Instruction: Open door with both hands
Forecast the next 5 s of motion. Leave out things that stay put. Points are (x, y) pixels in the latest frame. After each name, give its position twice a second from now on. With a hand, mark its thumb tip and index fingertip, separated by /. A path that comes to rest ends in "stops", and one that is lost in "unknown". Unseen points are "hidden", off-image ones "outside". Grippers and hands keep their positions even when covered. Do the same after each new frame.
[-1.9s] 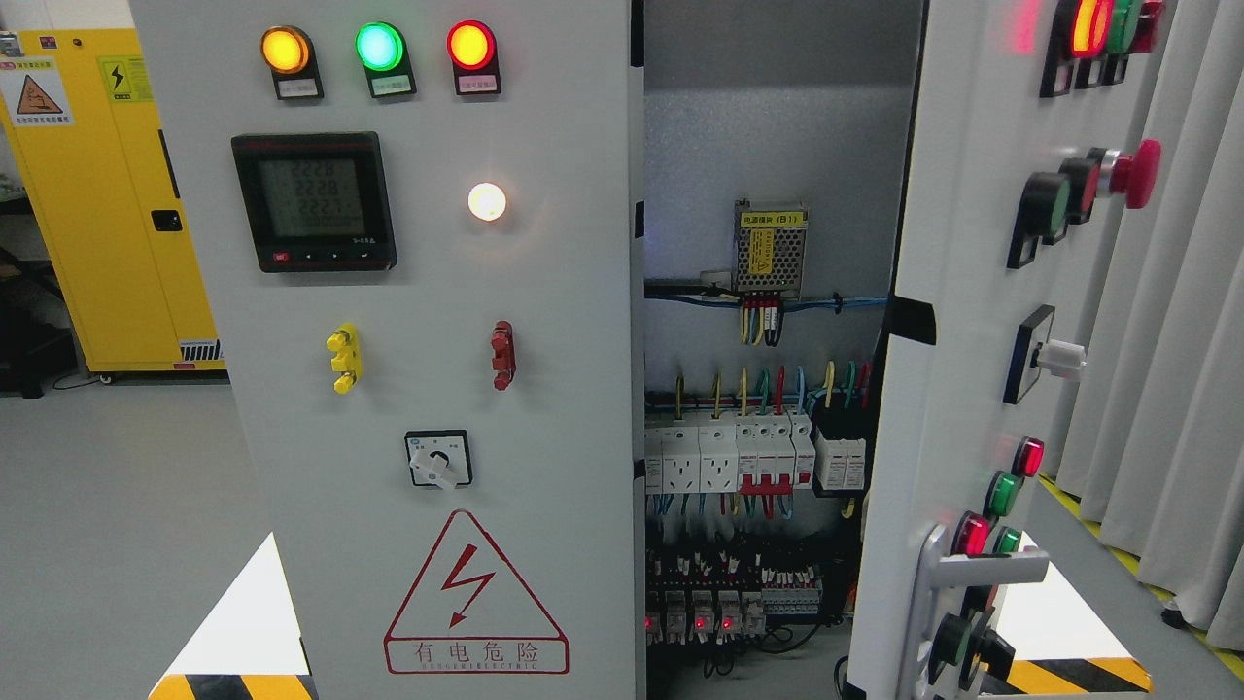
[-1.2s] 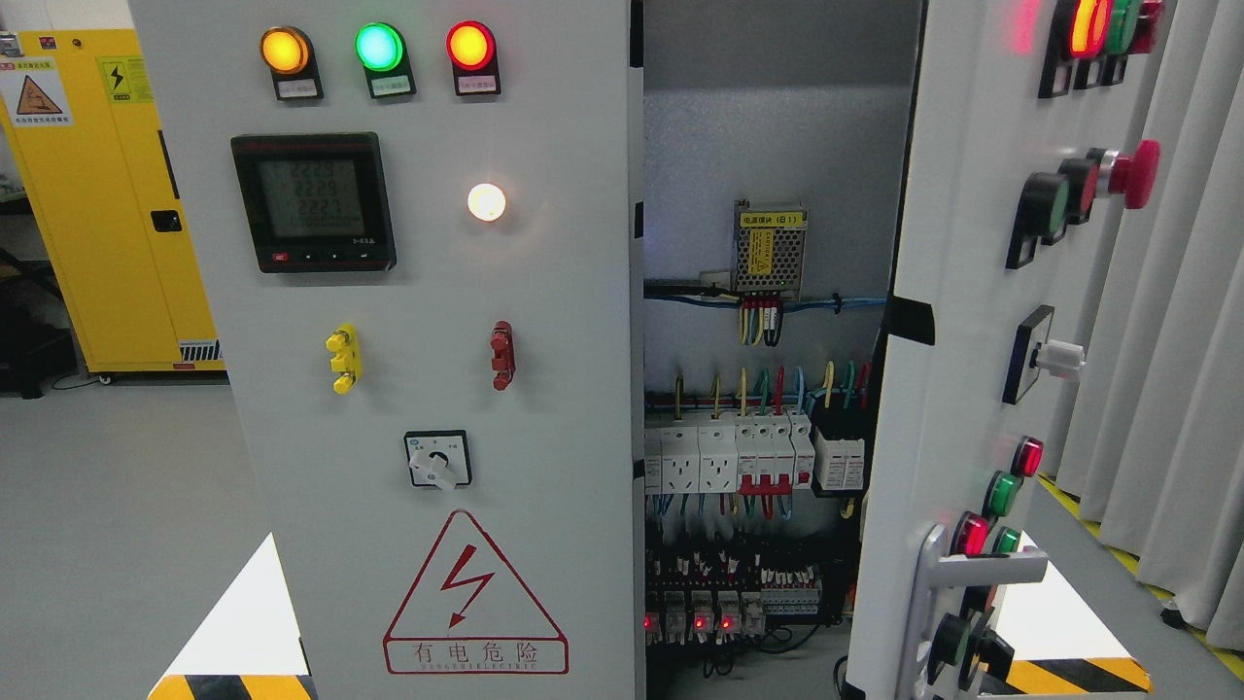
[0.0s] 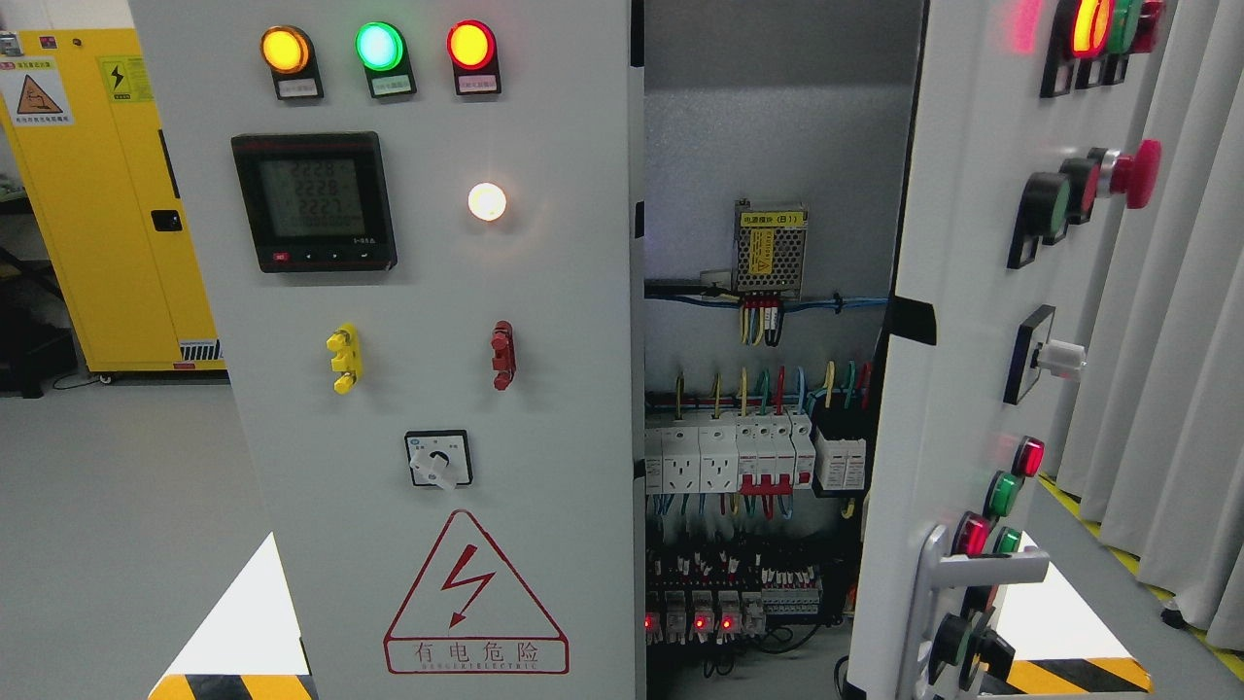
grey cabinet door with buttons and handle: (995, 342) (995, 342) (995, 342) (995, 342) (995, 342) (995, 342) (995, 342) (995, 342) (1003, 342) (1041, 344) (1079, 347)
left robot hand: outside outside outside (334, 623)/(513, 640) (393, 475)/(586, 514) (505, 362)/(694, 419) (627, 300)/(813, 372) (729, 257)/(906, 340) (797, 244)/(956, 329) (856, 236)/(1006, 323) (906, 237)/(1067, 328)

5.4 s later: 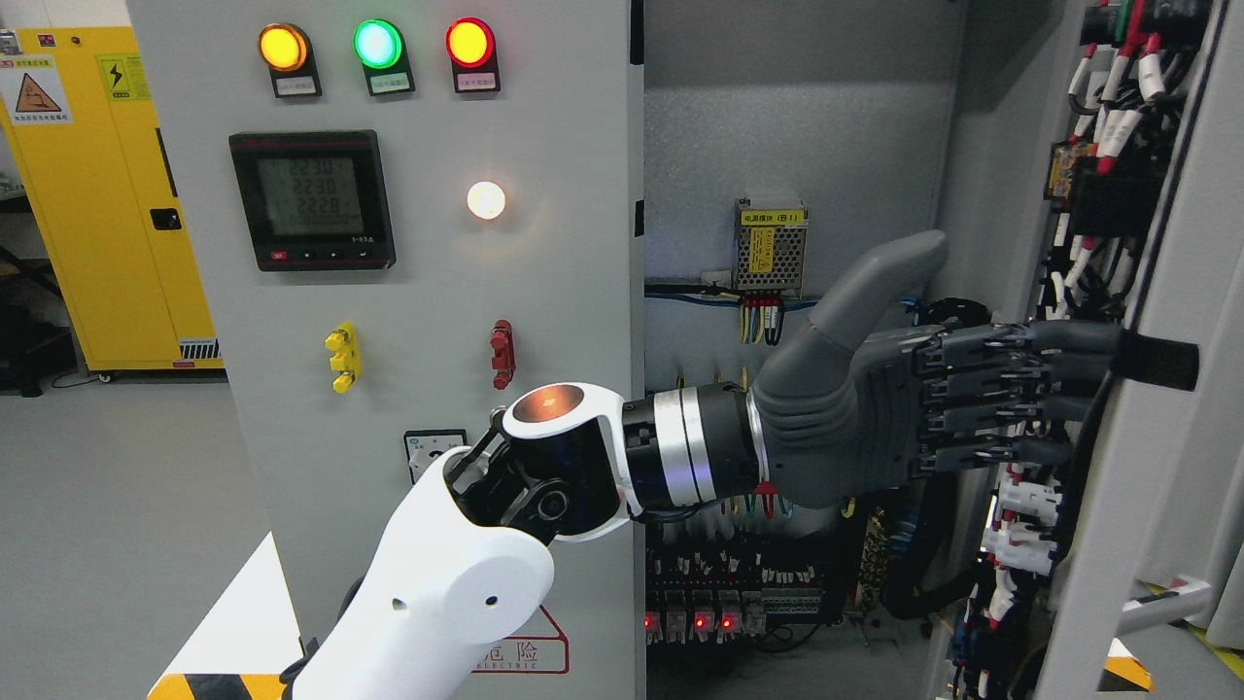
grey cabinet door with buttons and handle: (1110, 350) (1131, 361) (1142, 371) (1146, 380) (1148, 386) stops
left robot hand: (941, 241)/(1123, 338) (1031, 256)/(1209, 356) (1136, 263)/(1242, 370) (1224, 259)/(1242, 377) (1242, 264)/(1242, 390) (1242, 299)/(1242, 427) (1242, 298)/(1242, 420) (1090, 348)/(1170, 439) (882, 484)/(1010, 530) (741, 634)/(848, 644) outside

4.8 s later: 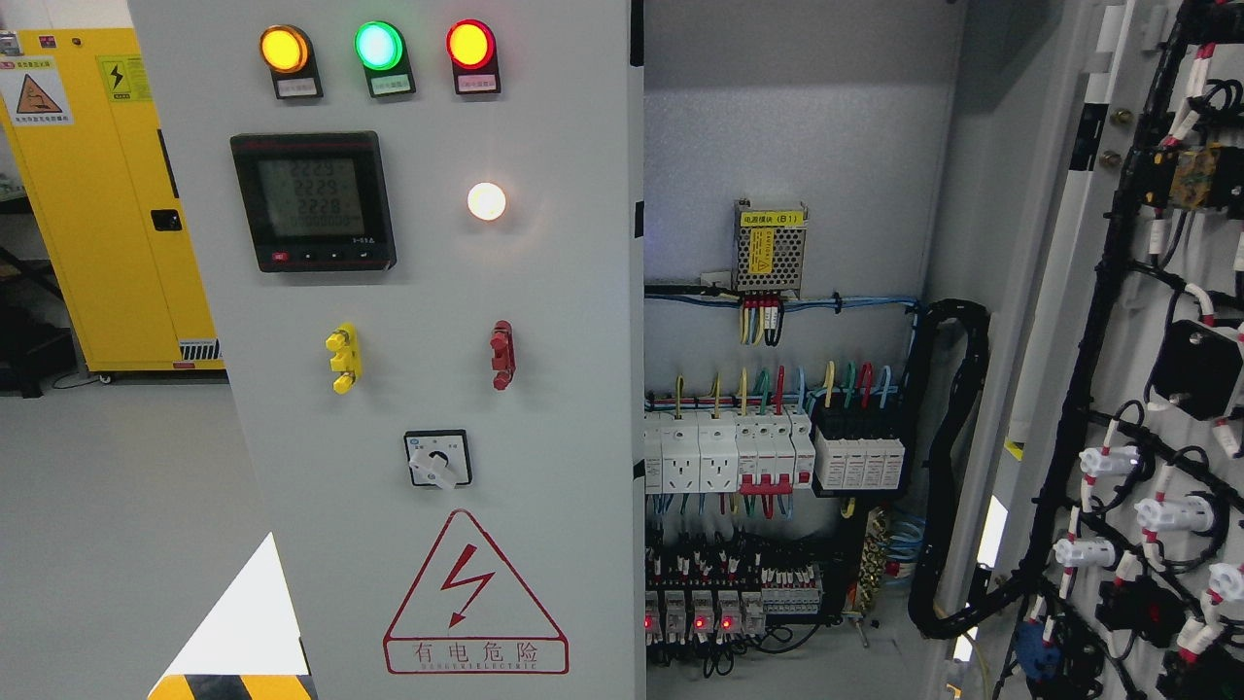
right robot hand: outside outside outside outside outside outside outside outside (852, 682)/(796, 654) (834, 576)/(781, 500) (809, 465)/(763, 409)

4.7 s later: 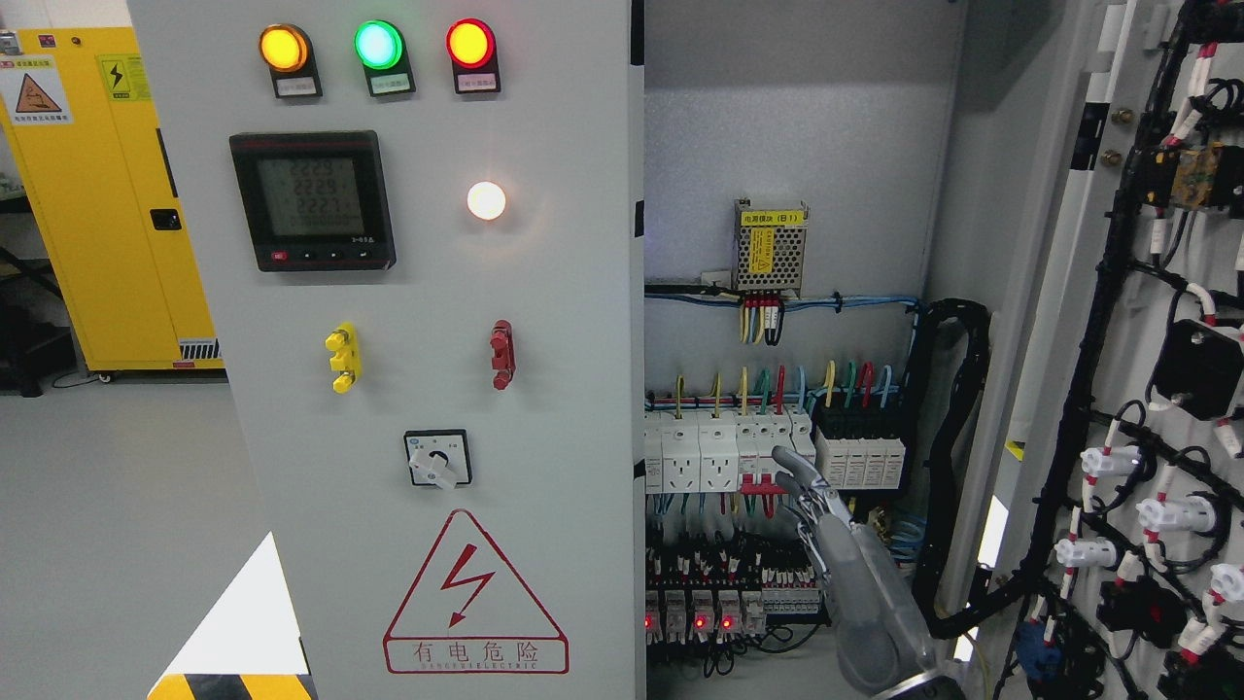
right robot hand: (826, 519)/(776, 451) (797, 428)/(754, 379) (775, 402)/(730, 364) (753, 376)/(706, 348) (731, 350)/(682, 333) (720, 349)/(665, 334) (713, 347)/(648, 334) (711, 343)/(632, 333) (719, 333)/(630, 325) (707, 324)/(616, 323) (696, 319)/(603, 322)

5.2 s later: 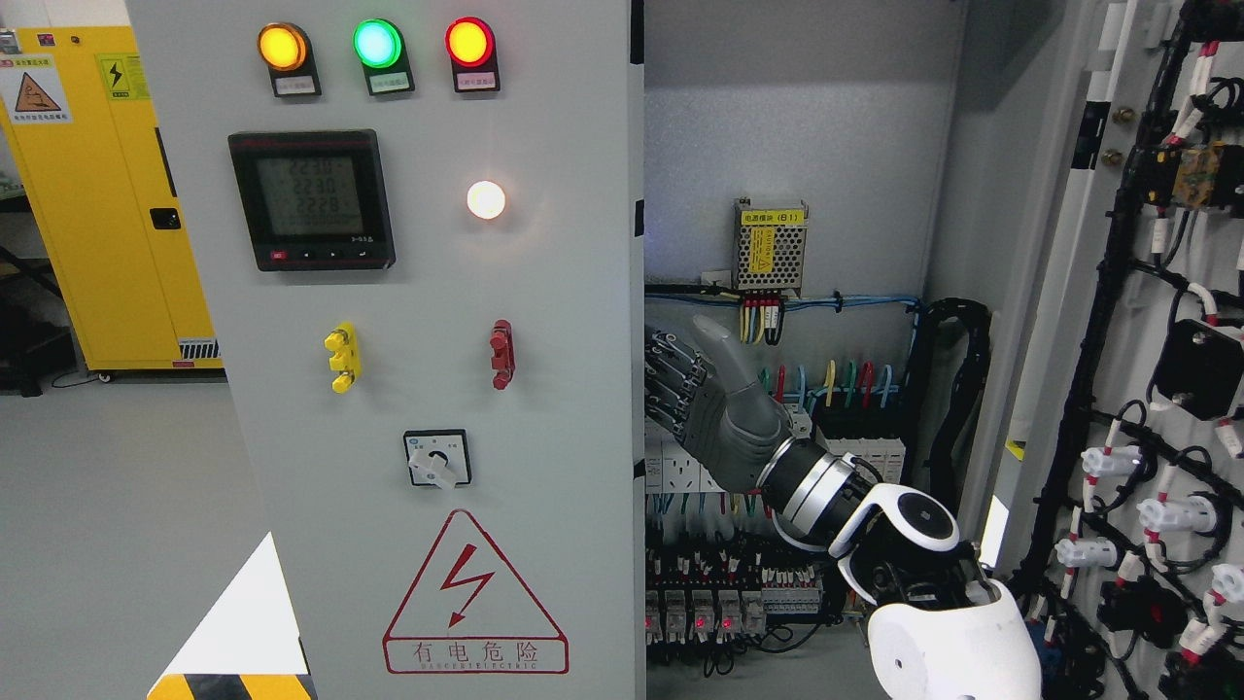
grey cabinet door with meter and warning sign: (424, 334) (420, 334) (353, 336) (286, 338) (122, 385) (114, 389) stops
right robot hand: (694, 317)/(599, 321) (690, 319)/(593, 323) (694, 322)/(594, 324) (699, 324)/(595, 325) (688, 350)/(581, 346) (625, 444)/(514, 443) (555, 549)/(440, 549) (462, 643)/(339, 648) (457, 698)/(338, 698) outside outside

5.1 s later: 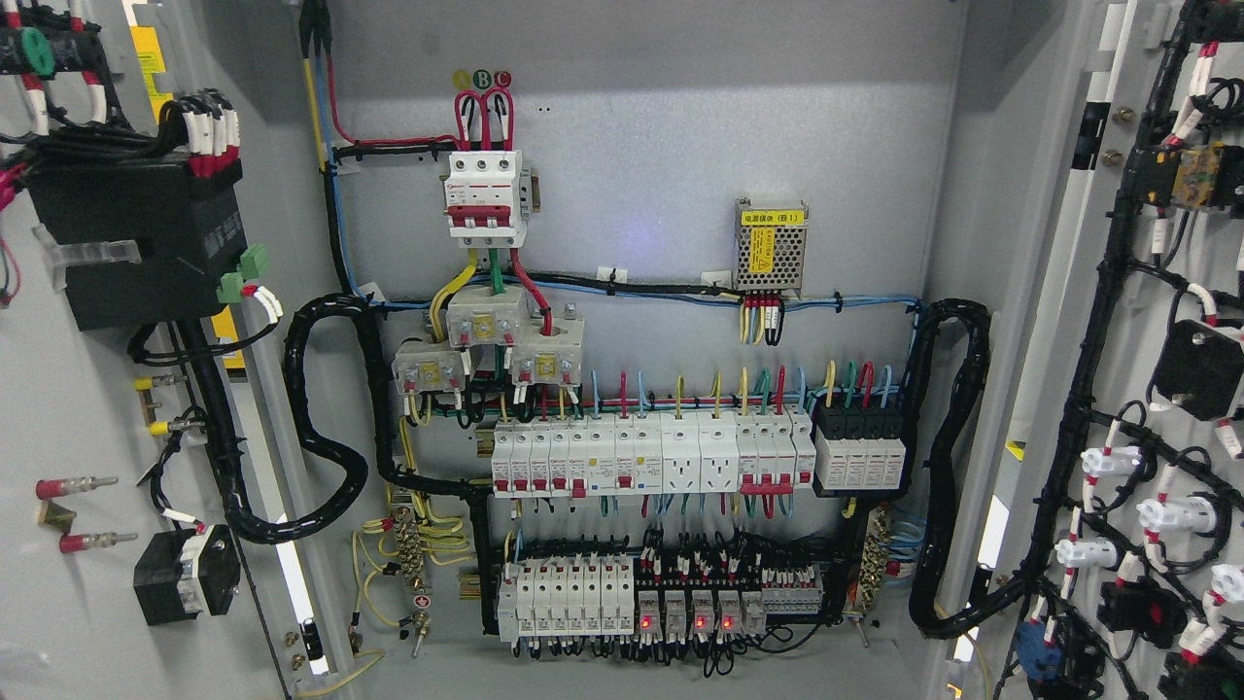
right robot hand: outside outside outside outside outside outside outside (1092, 698)/(1036, 671) (1119, 698)/(1062, 666) (1161, 698)/(1104, 661) (1193, 698)/(1135, 659)

